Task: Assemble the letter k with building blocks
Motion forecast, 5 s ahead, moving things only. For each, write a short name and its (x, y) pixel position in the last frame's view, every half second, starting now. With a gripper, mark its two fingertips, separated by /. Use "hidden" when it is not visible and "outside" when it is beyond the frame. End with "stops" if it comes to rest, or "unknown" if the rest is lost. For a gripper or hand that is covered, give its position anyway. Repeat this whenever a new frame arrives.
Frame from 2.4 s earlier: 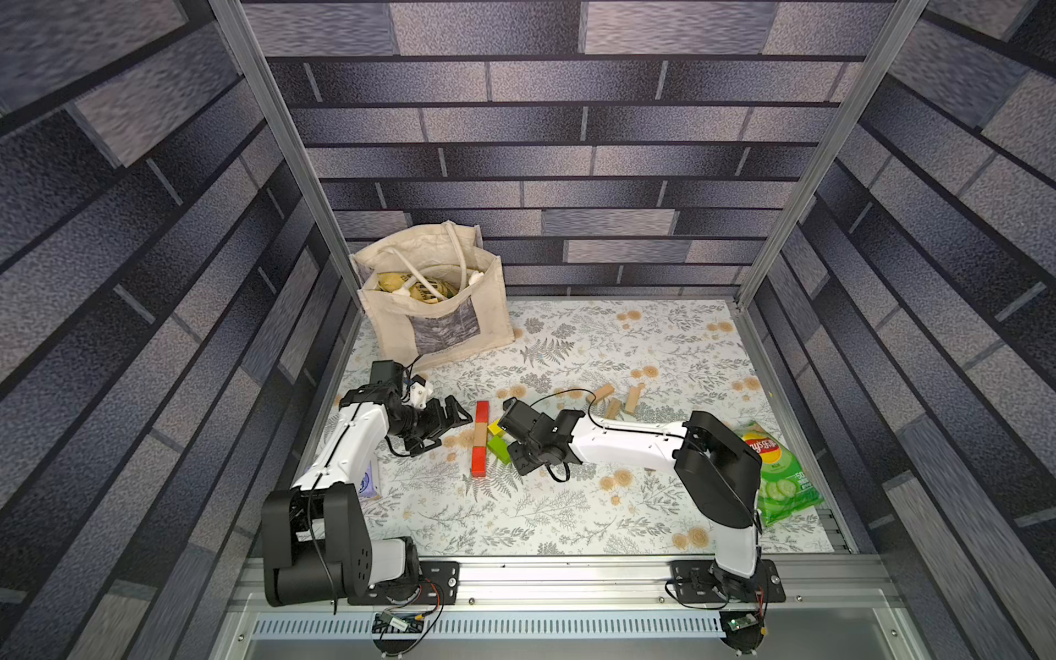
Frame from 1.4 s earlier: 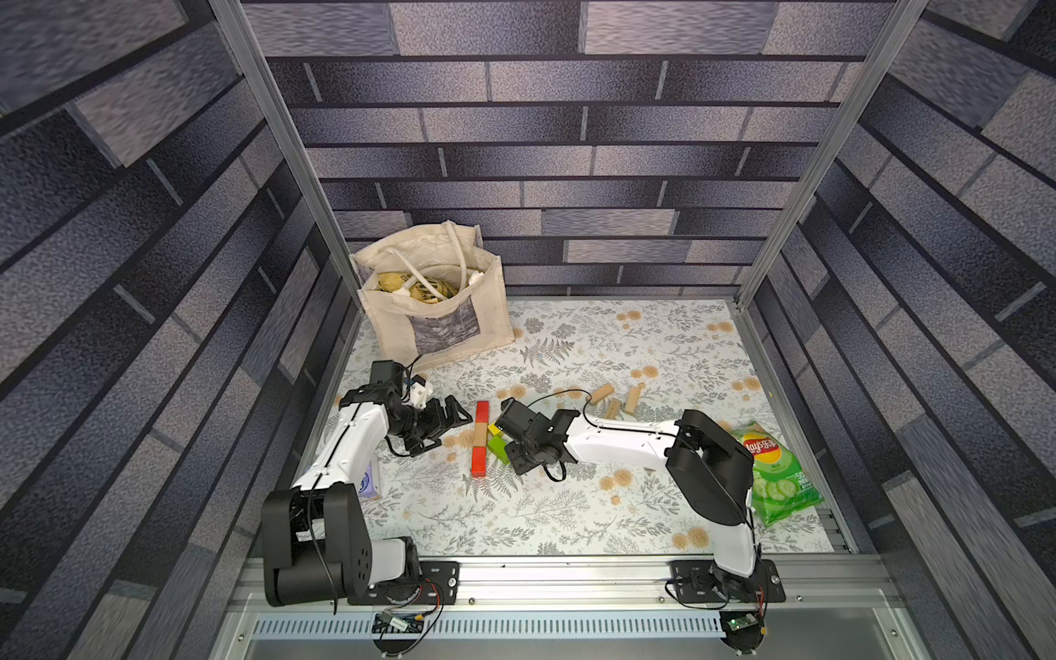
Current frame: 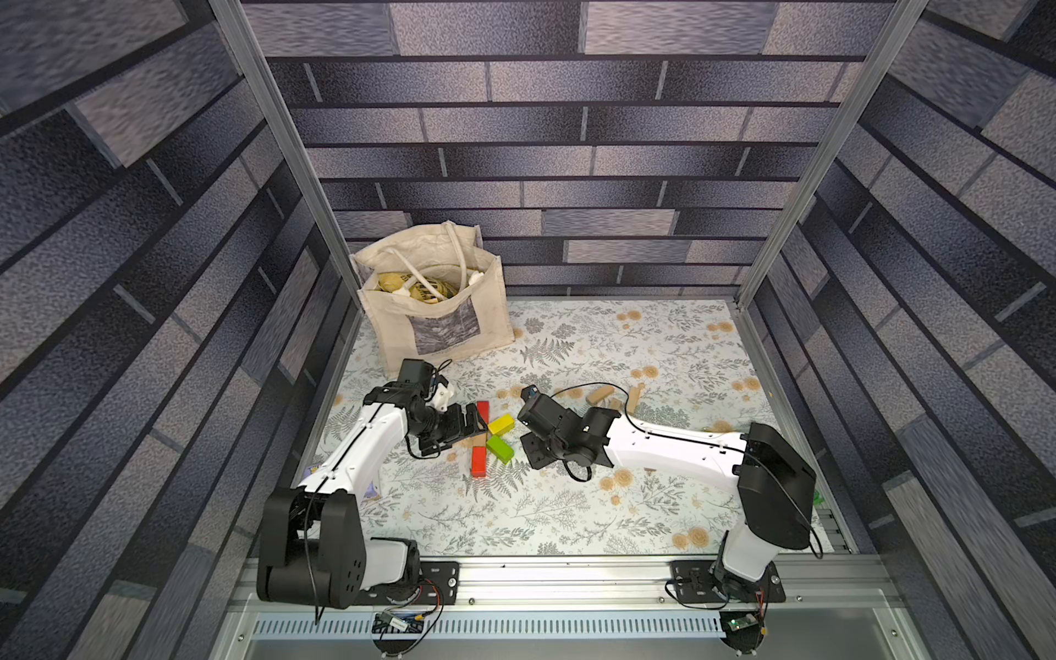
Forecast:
robot's left gripper: (452, 445)/(487, 430) (484, 393)/(517, 386) (501, 369)/(533, 367) (486, 366)/(519, 362) (485, 368)/(518, 362) (484, 368)/(517, 361) (482, 368)/(515, 360) (482, 368)/(515, 360) (485, 369)/(517, 361) stops
robot's right gripper: (525, 448)/(545, 439) (550, 426)/(589, 416) (555, 390)/(596, 385) (589, 343)/(630, 352) (601, 361)/(633, 378) (579, 374)/(606, 394) (581, 382)/(606, 401) (583, 385)/(604, 403) (586, 390)/(604, 404) (592, 394)/(602, 402) (594, 395)/(602, 401)

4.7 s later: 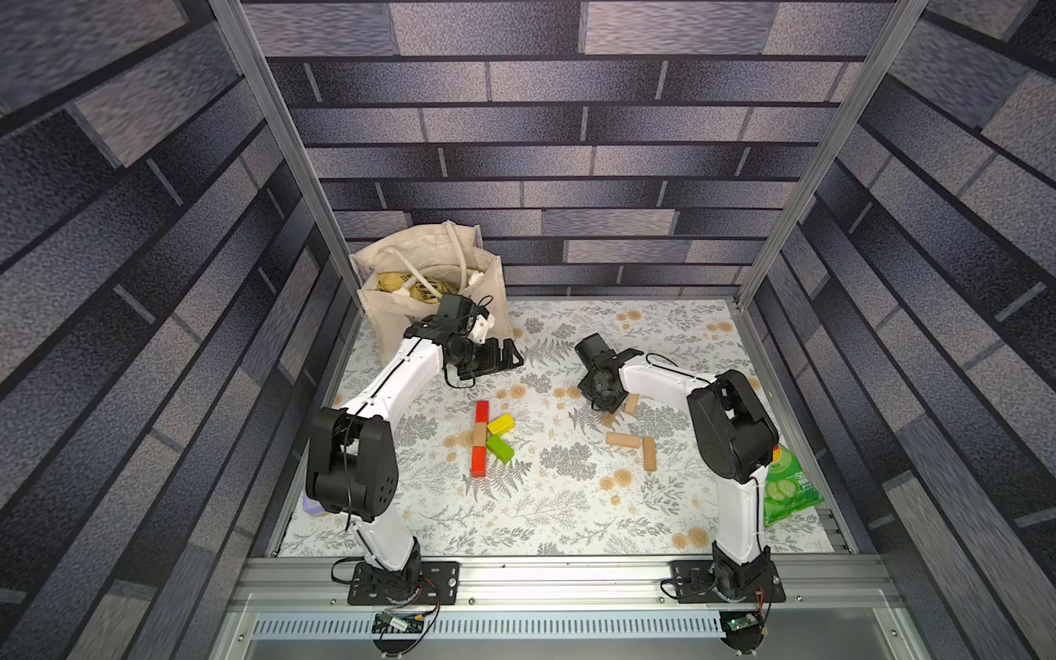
robot's right gripper: (593, 395)/(601, 402) (598, 394)/(607, 399) (586, 392)/(596, 394) (573, 399)/(583, 401) (565, 406)/(575, 407) stops

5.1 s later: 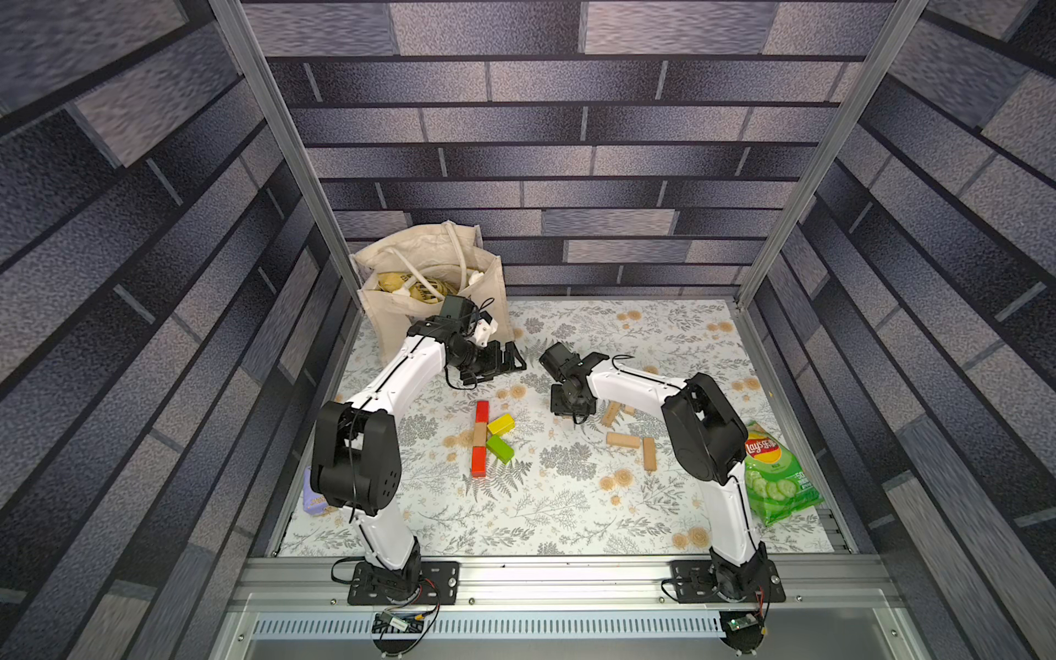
robot's right gripper: (562, 409)/(576, 410) (563, 408)/(575, 409) (562, 408)/(576, 409) (563, 408)/(577, 409) (561, 406)/(579, 408) (559, 403)/(576, 405) (558, 404)/(575, 405) (558, 406)/(575, 408) (558, 407)/(574, 409) (564, 401)/(582, 402) (569, 391)/(603, 386)

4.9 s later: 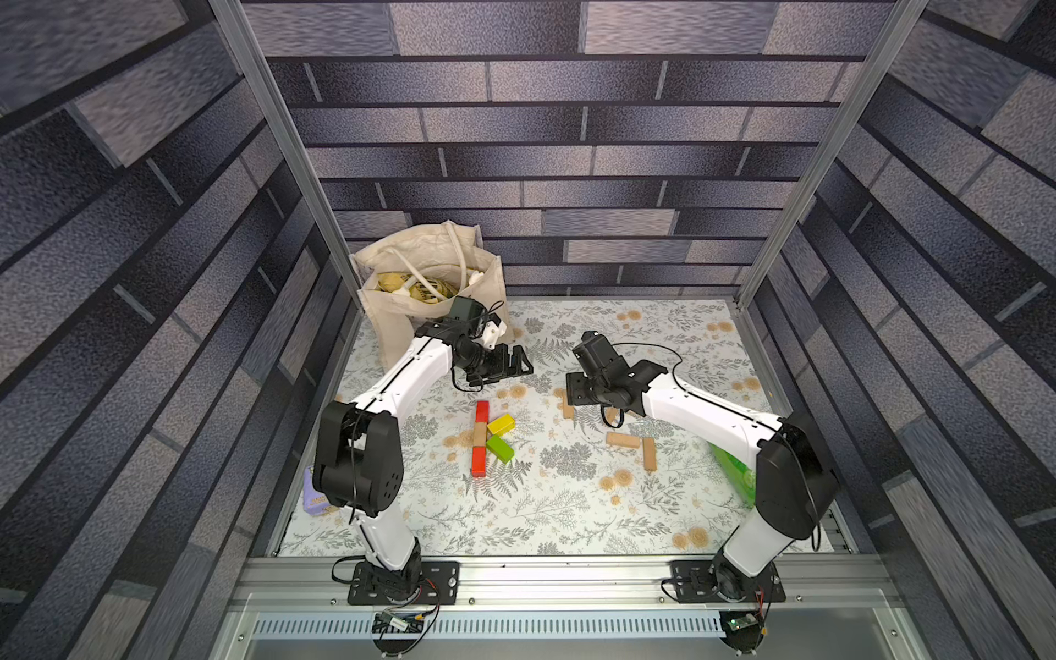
plain wooden block: (622, 439) (622, 439) hidden hidden hidden hidden hidden (625, 449) (621, 451) (617, 453) (604, 453)
robot's left gripper: (500, 379)/(532, 371) (501, 380)/(534, 373) (501, 379)/(533, 372) (501, 379)/(533, 372) (500, 379)/(532, 371) (501, 379)/(533, 371) (520, 390)/(551, 383) (520, 399)/(552, 392) (519, 399)/(551, 391) (518, 395)/(549, 388) (505, 383)/(536, 376)
robot's right gripper: (567, 389)/(594, 386) (580, 411)/(618, 397) (599, 426)/(632, 409) (605, 451)/(632, 430) (612, 455)/(638, 435) (613, 453)/(638, 433) (611, 451)/(636, 433) (611, 449)/(628, 436) (610, 449)/(620, 442) (606, 450)/(615, 445) (593, 448)/(603, 446)

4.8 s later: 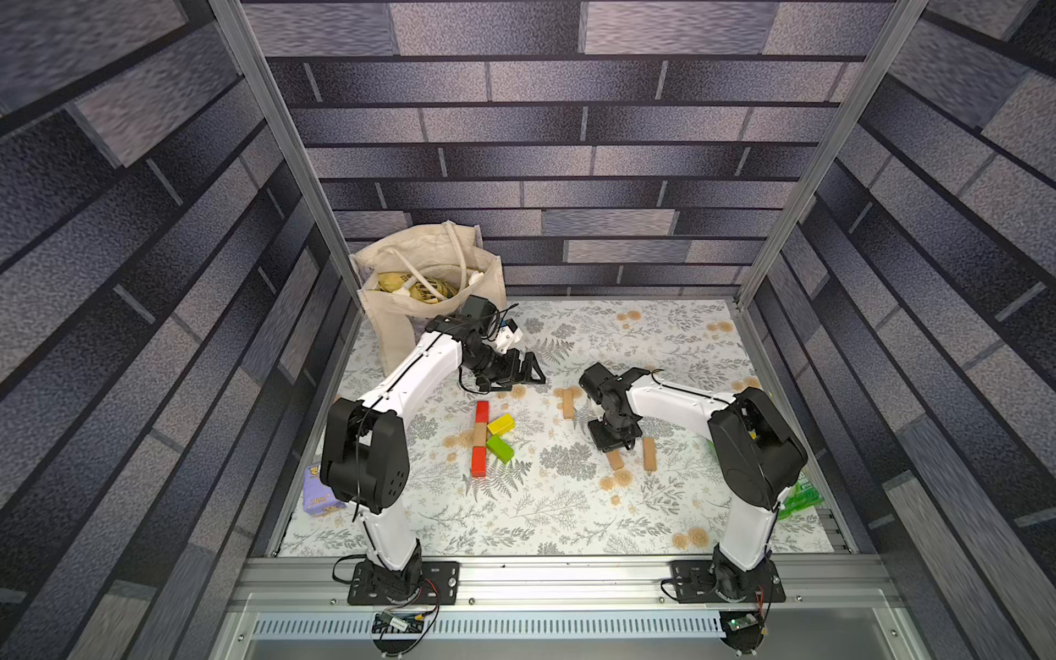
plain wooden block: (614, 455) (589, 450) (582, 450) (575, 449) stops
robot's left gripper: (511, 388)/(543, 381) (501, 381)/(532, 373) (498, 380)/(530, 371) stops
robot's right gripper: (603, 450)/(613, 447) (581, 445)/(591, 443) (575, 445)/(586, 444) (569, 445)/(579, 444) (563, 443)/(575, 442) (564, 440)/(576, 440) (564, 437)/(577, 436) (560, 435)/(578, 435) (562, 445)/(582, 444) stops

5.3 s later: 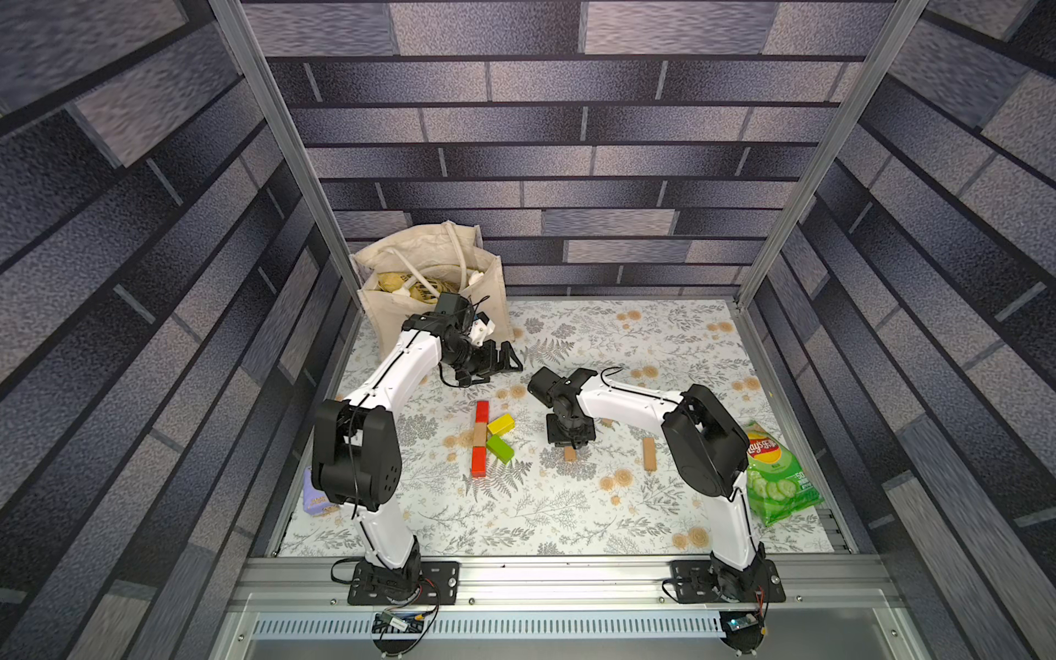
robot's left gripper: (489, 379)/(521, 368) (483, 387)/(516, 377) (479, 409)/(513, 397) stops

